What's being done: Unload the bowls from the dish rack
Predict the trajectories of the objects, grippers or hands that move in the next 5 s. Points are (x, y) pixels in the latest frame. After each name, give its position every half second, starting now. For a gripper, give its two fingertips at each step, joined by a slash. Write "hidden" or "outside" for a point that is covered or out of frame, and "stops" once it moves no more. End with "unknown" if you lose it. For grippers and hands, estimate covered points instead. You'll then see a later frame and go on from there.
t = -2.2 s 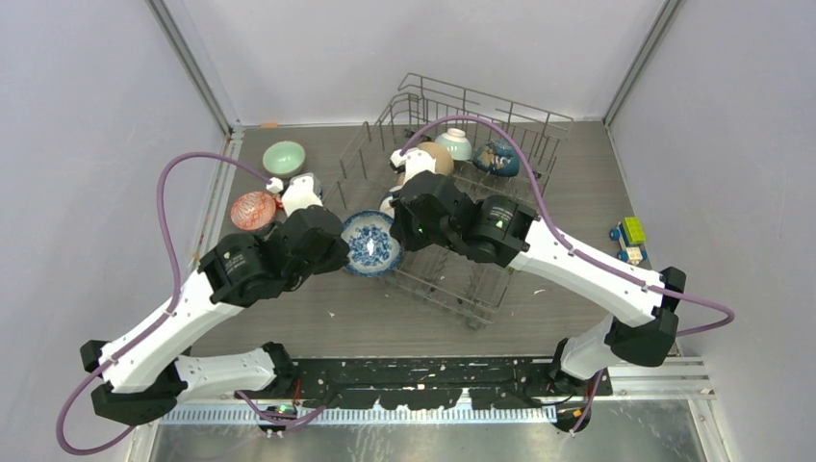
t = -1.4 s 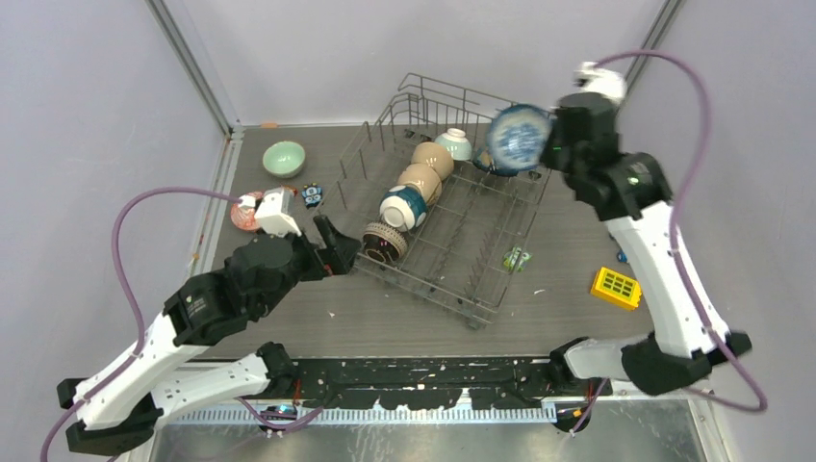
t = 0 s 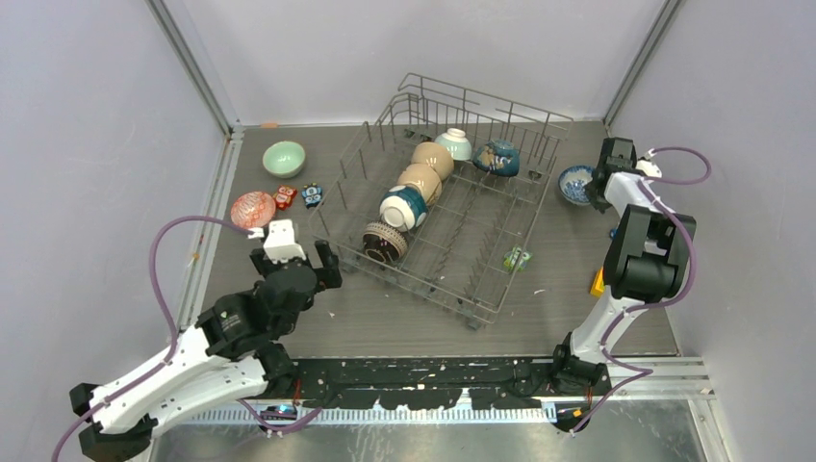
robot's left gripper: (294, 260)/(336, 255) (297, 259)/(339, 255) (303, 259)/(344, 255) (329, 245)/(371, 249) (328, 251)/(370, 254) (330, 259)/(371, 259) (333, 254)/(375, 254) (325, 263)/(365, 260) (324, 270)/(362, 265) (326, 274)/(364, 270) (326, 276)/(364, 272)
robot's right gripper: (596, 203)/(596, 203) (596, 202)/(597, 203) (593, 192)/(605, 211) (625, 113)/(640, 140) (437, 160)/(461, 159) (480, 180)/(503, 189) (492, 155)/(512, 178) (429, 144)/(446, 158) (389, 200)/(404, 200) (388, 228)/(401, 226) (386, 233)/(399, 230)

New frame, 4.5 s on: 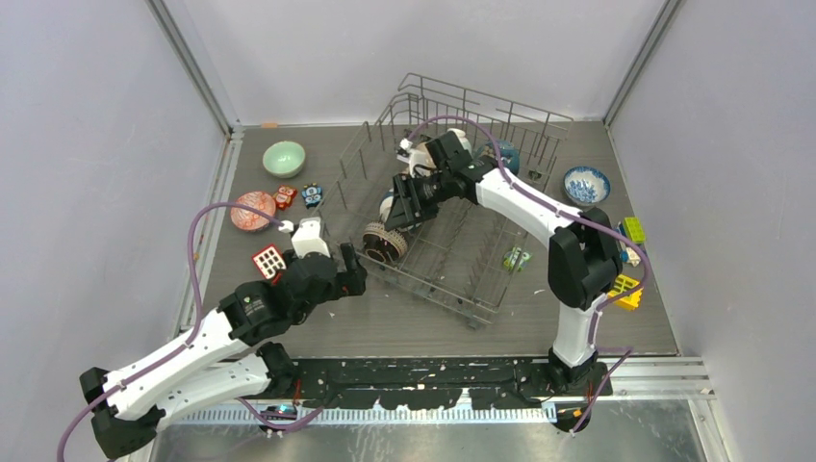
robot's right gripper: (388, 228)/(401, 225) (387, 233)/(400, 230) (382, 234)/(392, 231) (378, 232)/(384, 231) (375, 234)/(381, 234) (375, 234)/(379, 234) (378, 229)/(380, 231) (381, 222)/(383, 223) (385, 226)/(393, 230) (390, 233)/(396, 234) (384, 238)/(390, 239)

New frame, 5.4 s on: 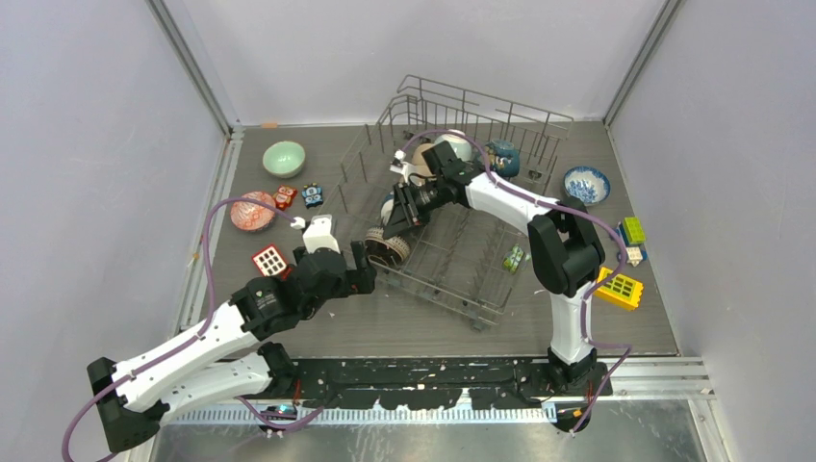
dark brown patterned bowl with tan interior: (388, 248) (387, 248) (386, 238) (385, 228) (394, 224) (407, 220) (432, 223) (450, 229) (460, 227) (465, 231) (467, 240)
robot's left gripper: (336, 272)/(374, 269) (335, 272)/(374, 269) (335, 272)/(373, 269) (335, 272)/(373, 269) (334, 268)/(373, 265) (335, 262)/(373, 258) (339, 259)/(378, 255) (342, 248)/(382, 246) (351, 238)/(391, 236) (373, 224)/(410, 217) (388, 214)/(422, 204)
robot's right gripper: (384, 239)/(387, 239) (378, 235)/(379, 236) (379, 221)/(380, 222) (380, 208)/(380, 209) (387, 207)/(387, 207) (397, 206)/(398, 207) (417, 205)/(418, 205) (429, 224)/(431, 223) (441, 218)/(443, 217) (447, 227)/(449, 226) (443, 241)/(444, 239)

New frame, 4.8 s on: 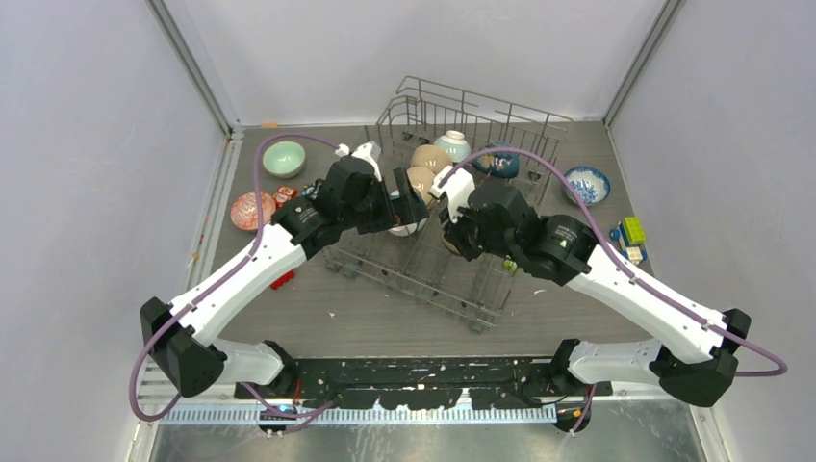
dark brown patterned bowl with tan interior: (468, 235) (467, 246) (467, 249) (466, 253) (466, 257) (468, 258) (466, 258) (464, 258) (449, 232) (416, 213) (376, 209)
robot's left gripper: (390, 220)/(426, 211) (383, 205)/(416, 196) (398, 210)/(429, 212) (431, 211)/(456, 232) (439, 226)/(455, 244) (442, 232)/(454, 246) (451, 243)/(455, 248) (455, 244)/(456, 245) (443, 229)/(444, 230) (385, 193)/(386, 193) (343, 209)/(345, 208)
robot's right gripper: (448, 234)/(449, 233) (441, 257)/(442, 255) (452, 271)/(452, 268) (451, 277)/(452, 275) (453, 281)/(453, 278) (454, 283)/(454, 280) (454, 282)/(454, 280) (450, 284)/(450, 281) (445, 295)/(452, 253) (439, 172)/(486, 154) (438, 174)/(473, 175)

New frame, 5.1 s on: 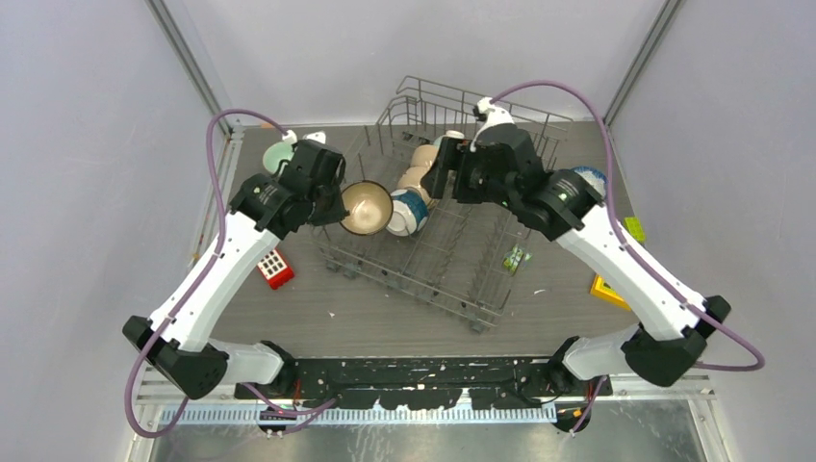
dark brown patterned bowl with tan interior: (365, 208) (362, 210) (363, 211) (364, 211) (368, 212) (399, 200) (479, 187) (578, 218) (577, 218) (576, 222) (574, 225)
robot's left gripper: (339, 212)/(341, 212) (337, 219)/(339, 218) (338, 219)/(339, 218) (339, 219)/(340, 219) (342, 218)/(344, 218) (340, 218)/(380, 206) (327, 220)/(365, 215) (317, 246)/(354, 242) (314, 262)/(351, 257) (313, 270)/(348, 264) (310, 272)/(346, 265)
robot's right gripper: (425, 181)/(458, 183) (382, 192)/(412, 191) (386, 199)/(403, 197) (384, 207)/(396, 205) (391, 206)/(392, 206) (399, 207)/(401, 207) (536, 173)/(537, 173) (600, 237)/(601, 237) (595, 242)/(595, 242) stops

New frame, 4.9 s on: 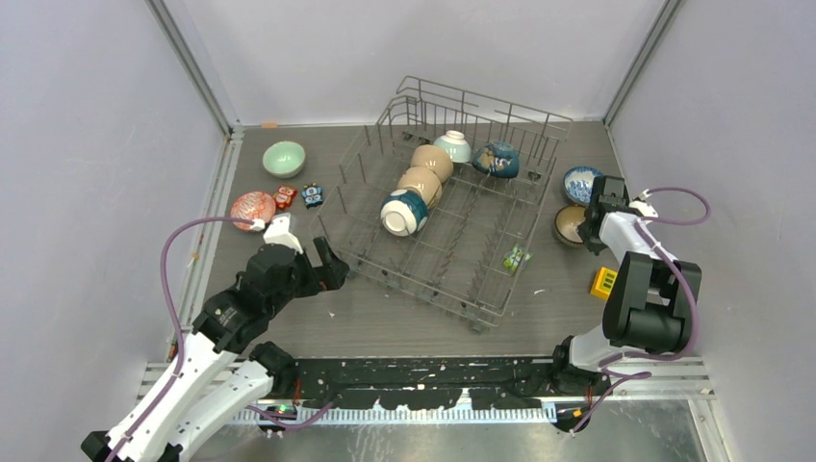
teal and white bowl: (404, 212) (404, 212) (404, 212) (404, 212) (404, 212) (404, 212) (404, 212) (404, 212) (402, 208) (399, 201) (397, 194)
robot's left gripper: (310, 272)/(347, 265) (308, 274)/(344, 267) (311, 276)/(347, 268) (311, 261)/(348, 254) (305, 255)/(343, 245) (308, 258)/(344, 245) (325, 258)/(356, 245) (337, 255)/(355, 247) (334, 247)/(348, 241) (329, 237)/(342, 232) (323, 220)/(332, 217)
robot's right gripper: (591, 245)/(591, 245) (588, 239)/(593, 247) (585, 215)/(604, 243) (563, 166)/(591, 195) (495, 207)/(528, 217) (534, 208)/(563, 226) (525, 215)/(539, 224) (529, 226)/(533, 229) (526, 232)/(528, 233) (519, 236)/(521, 237) (505, 240)/(507, 241)

